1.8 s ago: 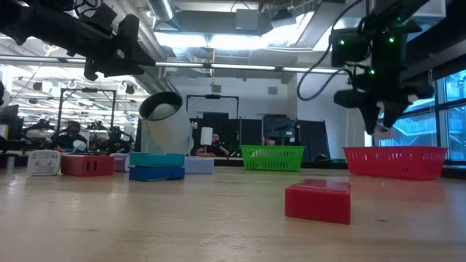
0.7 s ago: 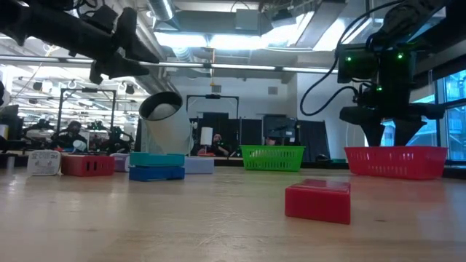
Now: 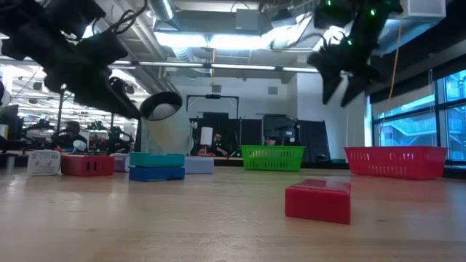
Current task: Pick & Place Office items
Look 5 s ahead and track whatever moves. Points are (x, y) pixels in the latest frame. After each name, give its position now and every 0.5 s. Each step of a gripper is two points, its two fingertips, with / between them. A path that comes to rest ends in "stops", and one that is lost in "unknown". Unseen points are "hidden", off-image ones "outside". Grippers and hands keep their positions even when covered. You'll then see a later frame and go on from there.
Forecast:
small purple box: (121, 162) (121, 162) (121, 162) hidden hidden (235, 51) (247, 57) (250, 58) (253, 62) (266, 98) (264, 133)
robot's left gripper: (140, 119)/(133, 119) (131, 152)/(119, 160) (130, 167)/(123, 171) (192, 43)/(192, 37) (207, 10)/(210, 5) (238, 56)/(242, 58) (250, 59)/(255, 61) (251, 58)/(256, 60) (245, 59)/(254, 61) (231, 88)/(241, 89) (225, 89)/(236, 90)
robot's right gripper: (325, 103)/(341, 106) (315, 88)/(331, 92) (315, 87)/(330, 91) (315, 87)/(330, 90) (284, 61)/(298, 72) (254, 40)/(267, 60) (240, 53)/(256, 76) (243, 57)/(249, 66) (243, 59)/(249, 68) (265, 93)/(272, 99) (255, 130)/(264, 134)

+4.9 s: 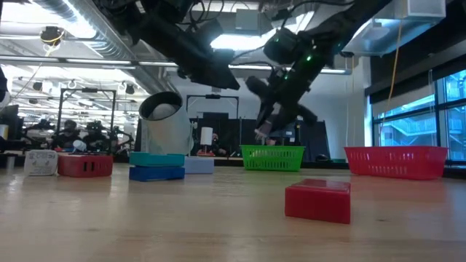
small purple box: (264, 131) (267, 140) (269, 146) stops
robot's left gripper: (227, 88)/(238, 89) (221, 90)/(231, 92) (219, 94)/(229, 96) (168, 122)/(174, 122) (106, 131)/(80, 124) (108, 148)/(77, 150) (102, 150)/(74, 149) (96, 151)/(54, 148) (101, 150)/(62, 150) (109, 149)/(69, 150) (102, 164)/(62, 167)
robot's right gripper: (257, 128)/(265, 132) (260, 139)/(269, 140) (256, 136)/(270, 139) (247, 116)/(264, 127) (243, 113)/(258, 128) (241, 112)/(256, 127) (240, 112)/(256, 126) stops

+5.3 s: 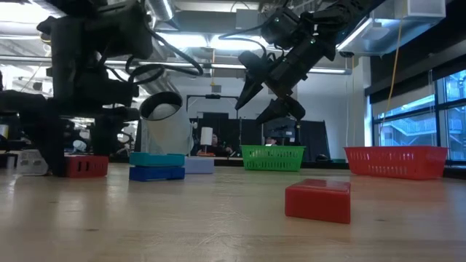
red slotted box: (82, 166) (131, 130) (175, 96) (205, 69) (223, 52) (224, 52) (253, 95) (260, 119) (260, 135) (256, 139) (254, 140)
robot's left gripper: (101, 171)/(62, 178) (139, 144)/(120, 155) (182, 93)/(180, 105) (213, 64)/(219, 67) (226, 53)/(234, 54) (225, 53)/(234, 54) (197, 72)/(206, 75) (195, 73)/(205, 76) (194, 73)/(205, 75) (186, 77)/(197, 80) (131, 92)/(135, 93)
robot's right gripper: (238, 109)/(254, 123) (237, 109)/(254, 123) (229, 96)/(244, 114) (221, 47)/(231, 71) (218, 39)/(227, 61) (222, 48)/(225, 57) (252, 98)/(258, 103) (258, 130)/(265, 134) (255, 132)/(263, 136) (252, 132)/(262, 138) (248, 119)/(261, 129)

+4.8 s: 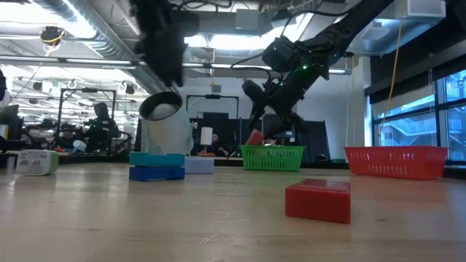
white and green labelled box: (37, 162) (37, 162) (37, 162) (36, 162) (35, 162) (107, 113) (176, 46) hidden hidden hidden hidden
robot's left gripper: (169, 87)/(179, 88) (83, 107)/(95, 113) (28, 122)/(65, 130) (15, 153)/(59, 156) (23, 163)/(59, 164) (96, 143)/(114, 139) (195, 37)/(205, 23) outside outside outside outside
robot's right gripper: (248, 129)/(261, 138) (256, 102)/(268, 113) (257, 80)/(266, 93) (257, 80)/(266, 93) (257, 80)/(266, 93) (257, 80)/(266, 93) (250, 61)/(256, 78) outside outside outside outside

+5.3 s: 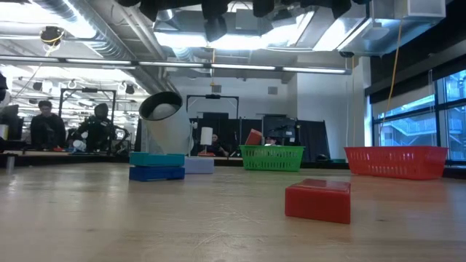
white and green labelled box: hidden hidden (241, 20) (251, 52) (266, 103) (275, 137) (273, 143) stops
robot's left gripper: outside outside (251, 17)/outside (237, 49)/(241, 24) (235, 42)/(237, 17) (233, 30)/(232, 4) (230, 34)/(231, 9) (201, 73)/(204, 49) (189, 100)/(186, 92) (190, 148)/(186, 149) (191, 169)/(192, 174)
robot's right gripper: outside outside outside/(242, 2) (256, 65)/(256, 69) (270, 110)/(277, 111) (267, 136)/(276, 137) (260, 135)/(275, 138) (261, 87)/(277, 98) (257, 72)/(272, 86) (261, 78)/(276, 92) (273, 90)/(288, 101)

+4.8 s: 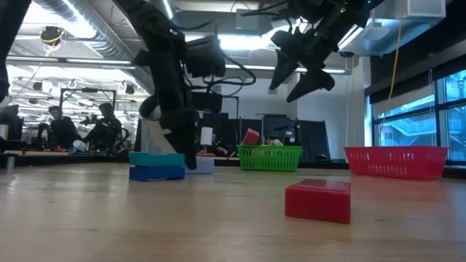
red slotted box: (250, 140) (250, 140) (250, 140) (250, 140) (250, 140) (250, 140) (250, 140) (250, 140) (250, 140) (250, 140) (258, 144)
pale lavender box: (198, 165) (199, 165) (226, 82) (230, 35) (221, 59) (239, 82) (255, 72) (263, 78) (272, 85) (266, 123) (264, 133)
robot's left gripper: (192, 165)/(192, 170) (194, 171)/(194, 174) (224, 94)/(231, 86) (236, 14)/(241, 2) (220, 62)/(228, 62) (232, 93)/(240, 98) (253, 63)/(261, 66) (253, 65)/(261, 68) (230, 98)/(242, 100) (212, 112)/(222, 115) (203, 114)/(214, 117)
robot's right gripper: (273, 90)/(288, 101) (273, 91)/(289, 101) (277, 91)/(294, 99) (264, 74)/(280, 88) (253, 53)/(268, 72) (253, 56)/(268, 75) (249, 59)/(263, 77) (252, 63)/(257, 70) (262, 79)/(268, 84) (257, 121)/(263, 125) (254, 137)/(262, 141)

